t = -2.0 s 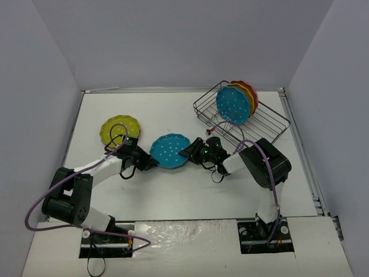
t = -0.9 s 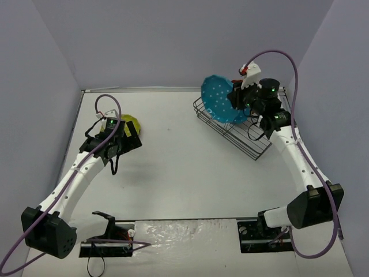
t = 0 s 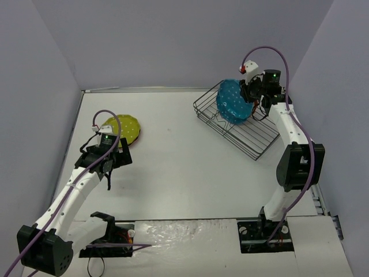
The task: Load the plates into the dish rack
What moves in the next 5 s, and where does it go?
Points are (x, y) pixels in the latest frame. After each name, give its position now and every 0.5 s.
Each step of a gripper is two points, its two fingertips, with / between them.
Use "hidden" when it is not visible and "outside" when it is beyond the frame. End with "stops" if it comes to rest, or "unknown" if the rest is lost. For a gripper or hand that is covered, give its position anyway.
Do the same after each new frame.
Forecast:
blue polka-dot plate: (235, 100) (232, 103) (230, 105) stops
robot's left gripper: (105, 164)/(126, 159) (105, 164)/(126, 159) (105, 164)/(126, 159) (107, 166)/(127, 159) (107, 159)/(125, 149) (100, 148)/(113, 137) (108, 144)/(110, 142) (108, 142)/(108, 141) (104, 144)/(104, 144) (103, 148)/(104, 147) (102, 150)/(106, 145)
robot's right gripper: (242, 91)/(244, 90) (239, 91)/(242, 90) (232, 102)/(234, 100) (225, 103)/(238, 94) (239, 78)/(262, 73) (233, 107)/(252, 108) (231, 113)/(249, 112) (230, 113)/(248, 113) (228, 114)/(246, 113) (225, 117)/(243, 115) (223, 118)/(240, 116)

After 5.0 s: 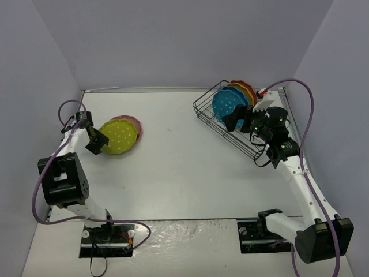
green polka-dot plate: (117, 137) (117, 137) (117, 137) (117, 137) (117, 136) (121, 131) (134, 117) (159, 115) (164, 116) (170, 126) (198, 117)
robot's left gripper: (102, 150)/(106, 146) (97, 158)/(107, 143) (104, 150)/(112, 136) (106, 147)/(112, 135) (109, 145)/(111, 141) (108, 142)/(109, 141) (117, 124)/(118, 122) (147, 120)/(147, 118) (152, 119)/(152, 118) (152, 129)/(156, 122) (137, 136)/(149, 127)
robot's right gripper: (223, 118)/(241, 116) (221, 119)/(239, 117) (221, 120)/(238, 118) (221, 121)/(238, 118) (220, 122)/(237, 119) (215, 123)/(231, 120) (184, 122)/(197, 121) (169, 118)/(180, 119) (173, 118)/(175, 118) (179, 122)/(180, 121) (203, 114)/(205, 113)

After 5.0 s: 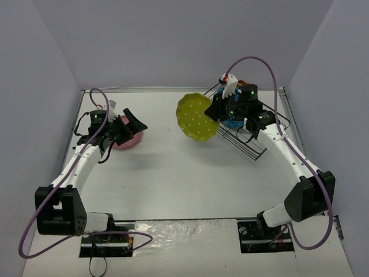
green polka-dot plate: (198, 117) (227, 102) (231, 103) (225, 106) (226, 111) stops
pink polka-dot plate: (123, 132) (123, 132) (123, 132) (123, 132) (123, 132) (123, 132) (123, 132) (124, 132) (132, 139) (145, 147) (149, 143)
robot's left gripper: (134, 136)/(147, 127) (104, 156)/(124, 149) (99, 159)/(119, 151) (99, 159)/(118, 152) (100, 161)/(119, 153) (101, 168)/(116, 155) (104, 153)/(113, 142) (109, 143)/(109, 143) (114, 147)/(115, 146) (132, 162)/(132, 161) (137, 156)/(138, 155)
robot's right gripper: (206, 112)/(208, 111) (233, 94)/(236, 92) (235, 96)/(237, 94) (229, 100)/(232, 98) (224, 104)/(235, 95) (234, 85)/(257, 78) (229, 108)/(249, 104) (225, 111)/(244, 106) (187, 131)/(202, 129) (168, 142)/(181, 146) (163, 148)/(173, 154)

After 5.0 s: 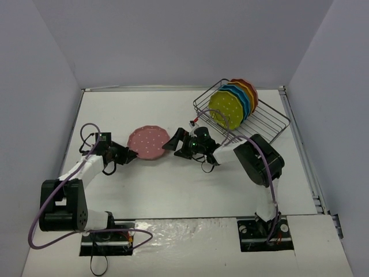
pink polka-dot plate: (149, 143) (155, 148) (157, 145) (164, 138) (201, 109) (224, 96) (223, 105) (222, 114) stops
robot's left gripper: (136, 156)/(137, 155) (143, 159)/(143, 158) (146, 161)/(147, 160) (142, 163)/(150, 150) (112, 146)/(131, 138) (101, 156)/(122, 153) (100, 154)/(121, 151) (99, 154)/(120, 151) (97, 148)/(119, 143) (81, 139)/(105, 132) (65, 161)/(91, 153)
robot's right gripper: (163, 148)/(173, 154) (161, 147)/(168, 152) (164, 147)/(166, 148) (172, 138)/(174, 138) (208, 105)/(210, 103) (231, 93)/(234, 91) (230, 101)/(232, 99) (227, 112)/(229, 110) (224, 110)/(237, 100) (276, 93)/(308, 90) (300, 138)/(333, 143)

